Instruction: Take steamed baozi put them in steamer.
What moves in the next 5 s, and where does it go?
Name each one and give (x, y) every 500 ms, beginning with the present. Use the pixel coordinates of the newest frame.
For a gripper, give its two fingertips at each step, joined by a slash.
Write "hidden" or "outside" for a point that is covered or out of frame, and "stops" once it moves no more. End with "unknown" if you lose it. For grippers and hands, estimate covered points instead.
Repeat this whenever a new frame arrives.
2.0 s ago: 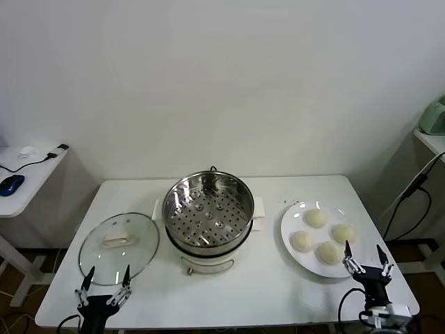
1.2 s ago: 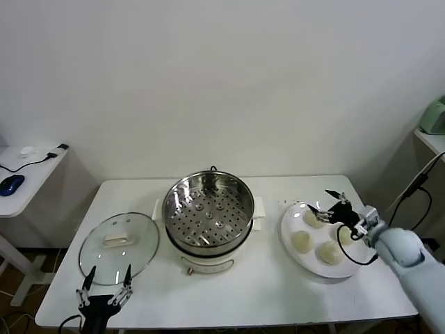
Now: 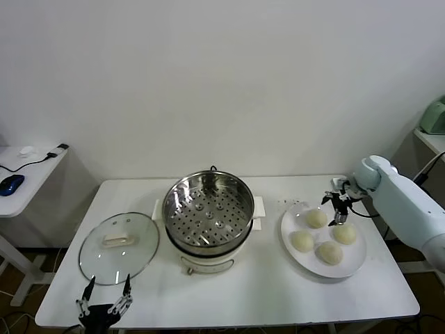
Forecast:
white baozi: (316, 219) (316, 219) (314, 218) (311, 207) (266, 163) (222, 180) (210, 191) (207, 196) stops
robot's right gripper: (322, 206)/(328, 228) (317, 208)/(322, 229) (316, 211)/(320, 227) (308, 192)/(313, 205) (250, 158)/(263, 171) (212, 179)/(230, 185) (201, 190)/(219, 194) (196, 192)/(220, 198) (211, 162)/(232, 177) (281, 178)/(291, 201) (297, 221)/(304, 245)

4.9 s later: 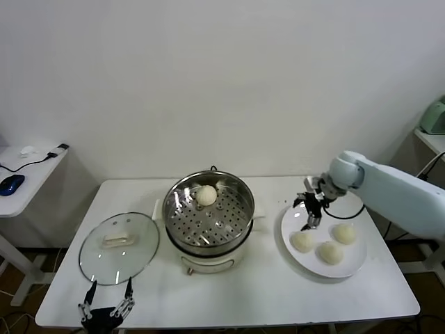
white baozi: (302, 241) (302, 241) (302, 239) (302, 226) (257, 182) (204, 199) (195, 212) (189, 220) stops
robot's right gripper: (297, 216)/(303, 239) (300, 229)/(305, 252) (302, 236)/(306, 252) (297, 214)/(301, 227) (244, 179)/(250, 193) (200, 197)/(206, 211) (186, 208)/(193, 226) (186, 204)/(196, 228) (249, 181)/(261, 206) (316, 217)/(329, 242) (333, 240)/(345, 265)

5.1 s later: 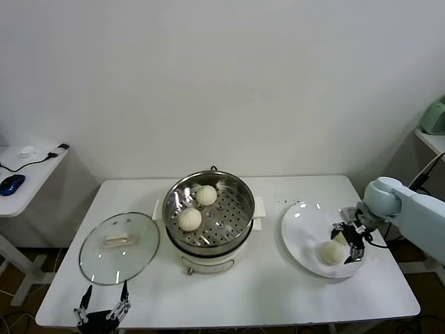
white baozi: (331, 253) (332, 253) (332, 253) (304, 230) (256, 220) (225, 218) (220, 228) stops
robot's right gripper: (332, 240)/(345, 265) (330, 242)/(341, 266) (329, 244)/(338, 262) (297, 198)/(306, 214) (230, 192)/(249, 202) (214, 220)/(234, 222) (211, 230)/(231, 228) (203, 227)/(231, 225) (242, 174)/(264, 191) (333, 183)/(341, 206) (350, 215)/(355, 237)

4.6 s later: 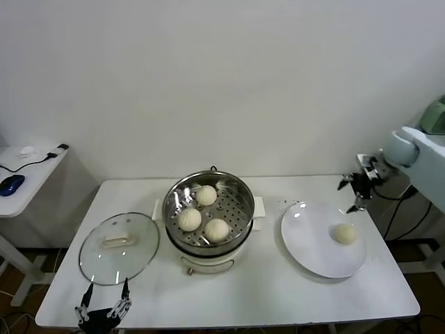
white baozi: (345, 234) (345, 234) (345, 234) (329, 226) (291, 205) (252, 184) (245, 193) (237, 202) (234, 205) stops
robot's left gripper: (91, 285)/(125, 279) (90, 288)/(124, 282) (87, 289)/(122, 282) (86, 288)/(120, 281) (89, 285)/(123, 279) (91, 285)/(125, 278) (89, 286)/(123, 279) (86, 285)/(121, 278) (84, 283)/(119, 276) (82, 268)/(118, 263) (73, 248)/(110, 249)
robot's right gripper: (341, 193)/(348, 216) (349, 216)/(354, 239) (346, 225)/(350, 244) (346, 225)/(349, 238) (309, 179)/(313, 193) (252, 178)/(260, 191) (232, 189)/(240, 202) (231, 195)/(240, 212) (223, 188)/(234, 210) (206, 123)/(198, 151) (315, 130)/(287, 135)

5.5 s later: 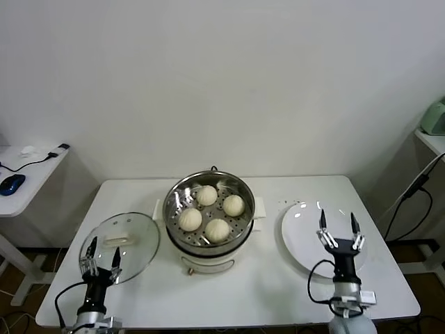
glass lid with white handle: (120, 248) (120, 248) (120, 248) (120, 248) (118, 247) (118, 235) (135, 202) (157, 195) (180, 200) (203, 206) (210, 209)
robot's left gripper: (93, 239)/(117, 249) (103, 231)/(118, 243) (105, 226)/(116, 239) (108, 223)/(116, 235) (112, 228)/(114, 232) (102, 222)/(103, 223) (91, 180)/(93, 181) (179, 166)/(180, 168) (210, 177)/(210, 179) (208, 184)/(208, 186) (208, 184)/(208, 186)
robot's right gripper: (354, 214)/(325, 210) (365, 244)/(335, 238) (367, 253)/(336, 246) (371, 255)/(339, 248) (370, 255)/(339, 248) (368, 255)/(337, 248) (373, 256)/(341, 248) (383, 259)/(351, 250) stops

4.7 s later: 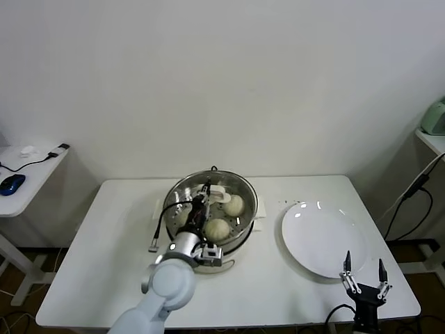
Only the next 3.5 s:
robot's left gripper: (208, 183)/(209, 185) (208, 185)/(209, 187) (206, 186)/(206, 188) (207, 187)/(207, 188) (206, 184)/(208, 195) (198, 189)/(205, 209) (117, 197)/(148, 209) (74, 230)/(108, 227)
robot's right gripper: (384, 263)/(352, 253) (383, 263)/(351, 253) (379, 263)/(348, 254) (379, 263)/(347, 254) (376, 262)/(344, 254) (373, 256)/(341, 248) (357, 250)/(328, 243) (351, 249)/(322, 243)

